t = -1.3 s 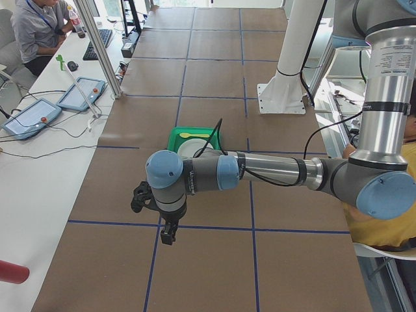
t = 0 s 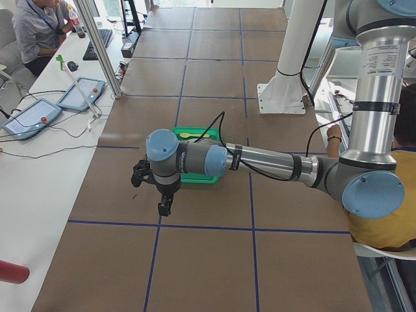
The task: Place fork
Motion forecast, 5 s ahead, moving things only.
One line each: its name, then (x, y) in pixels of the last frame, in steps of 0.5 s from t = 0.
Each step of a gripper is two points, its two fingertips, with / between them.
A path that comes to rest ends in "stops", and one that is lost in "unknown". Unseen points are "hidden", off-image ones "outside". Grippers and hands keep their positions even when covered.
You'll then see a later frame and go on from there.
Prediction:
pale green plastic fork: hidden hidden (196, 159) (196, 159) (196, 159) (196, 159) (193, 156) (186, 155) (187, 170) (187, 173) (187, 176)
black robot gripper: (163, 216)/(166, 213) (173, 184)/(176, 181) (182, 162)/(184, 159) (187, 164)/(189, 160) (190, 164)/(191, 160) (191, 162)/(192, 160) (190, 159)/(190, 157) (183, 157)/(184, 155) (184, 171)/(185, 169) (184, 175)/(185, 173) (181, 178)/(182, 175)

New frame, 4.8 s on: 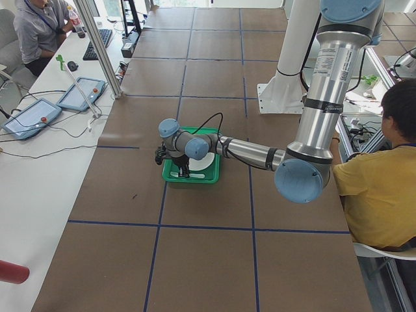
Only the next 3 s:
black robot gripper: (184, 177)/(185, 175) (177, 178)/(178, 175) (168, 189)/(171, 185) (157, 220)/(161, 216) (156, 234)/(160, 230) (161, 237)/(164, 233) (164, 239)/(167, 235)

